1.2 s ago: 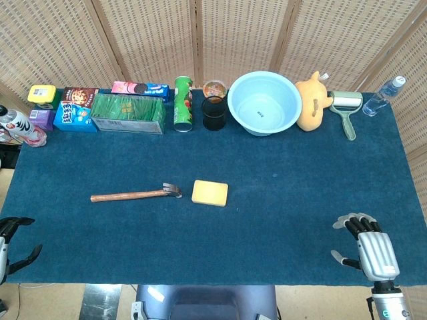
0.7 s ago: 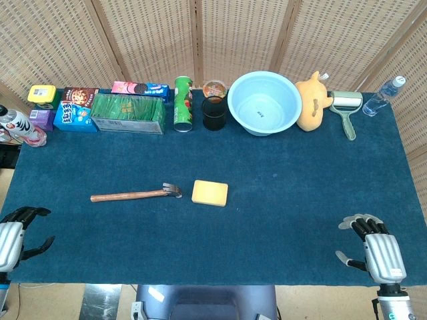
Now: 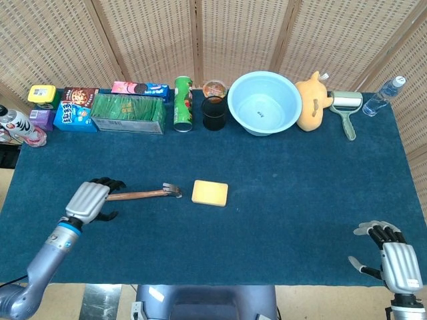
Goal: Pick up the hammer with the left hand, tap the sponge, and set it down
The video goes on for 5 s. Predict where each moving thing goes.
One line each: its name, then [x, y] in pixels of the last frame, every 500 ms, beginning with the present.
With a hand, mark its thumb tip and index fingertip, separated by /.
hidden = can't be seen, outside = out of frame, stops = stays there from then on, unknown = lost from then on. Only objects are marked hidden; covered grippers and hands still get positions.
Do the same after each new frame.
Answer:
wooden-handled claw hammer: [138, 194] [138, 194] [138, 194] [138, 194] [137, 196] [136, 196] [135, 192] [138, 187] [159, 181] [167, 181] [161, 179]
left hand: [117, 213]/[125, 186] [146, 203]/[154, 181] [152, 202]/[160, 183] [155, 200]/[162, 184] [156, 200]/[163, 187] [158, 201]/[165, 190] [156, 200]/[163, 189] [160, 195]/[167, 184] [180, 189]/[187, 178] [189, 191]/[195, 180] [182, 186]/[189, 176]
right hand: [349, 257]/[354, 232] [355, 257]/[361, 233] [359, 258]/[365, 233] [361, 258]/[368, 233] [365, 263]/[372, 238] [367, 266]/[375, 242] [365, 266]/[373, 241] [364, 263]/[371, 239] [366, 261]/[374, 237] [370, 263]/[379, 240] [369, 264]/[377, 239]

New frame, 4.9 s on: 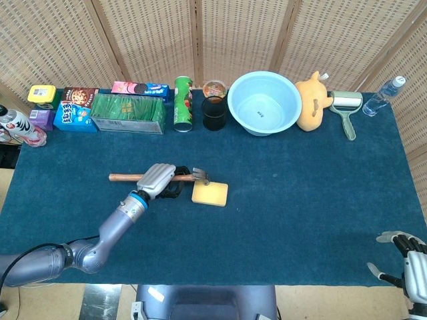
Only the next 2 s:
wooden-handled claw hammer: [161, 177] [161, 185] [163, 177] [134, 185] [140, 205]
left hand: [182, 184]/[189, 174] [183, 193]/[189, 182] [181, 181]/[185, 169] [152, 187]/[156, 169] [149, 205]/[157, 164]
right hand: [368, 263]/[376, 239] [373, 265]/[382, 241] [367, 263]/[375, 239] [357, 259]/[364, 235] [356, 257]/[361, 233]

